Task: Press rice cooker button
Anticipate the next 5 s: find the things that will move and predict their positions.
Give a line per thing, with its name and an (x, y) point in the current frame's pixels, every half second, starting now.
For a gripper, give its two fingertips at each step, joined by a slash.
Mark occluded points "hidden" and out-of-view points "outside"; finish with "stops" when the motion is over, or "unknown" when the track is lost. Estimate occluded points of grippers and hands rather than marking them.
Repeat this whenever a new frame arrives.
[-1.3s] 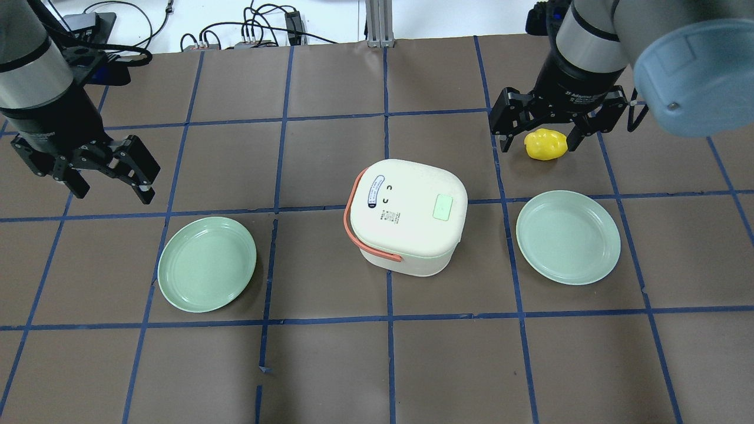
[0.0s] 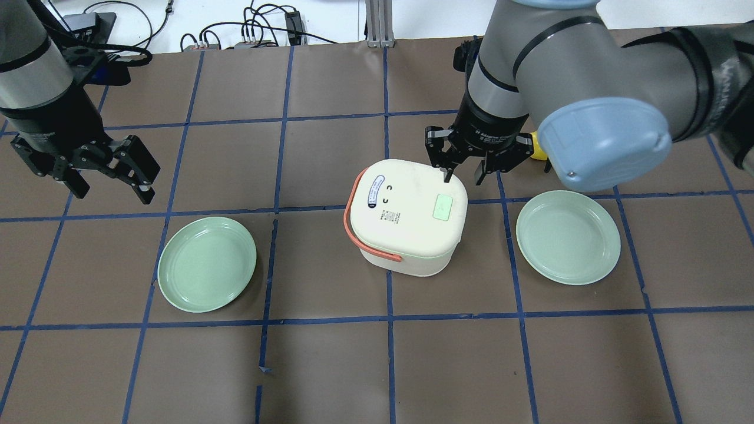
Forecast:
robot's right gripper: (449, 168)/(493, 171) (451, 189)/(454, 189) (447, 193)/(449, 193) (445, 197)/(446, 197) (444, 200)/(446, 200) (444, 201)/(445, 201) (444, 206)/(445, 206) (444, 207)/(446, 207) (440, 172)/(459, 175) (472, 99)/(534, 100) (499, 94)/(561, 92)

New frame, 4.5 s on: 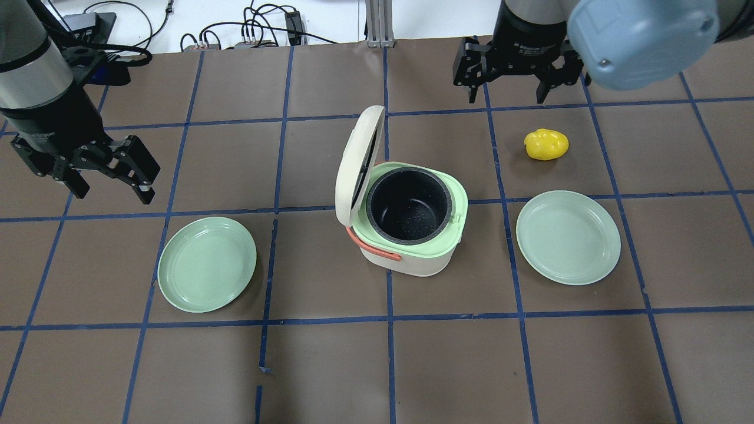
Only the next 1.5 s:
robot's right gripper: (476, 97)/(538, 98) (499, 96)/(560, 93) (492, 128)/(552, 125) (491, 132)/(551, 128)

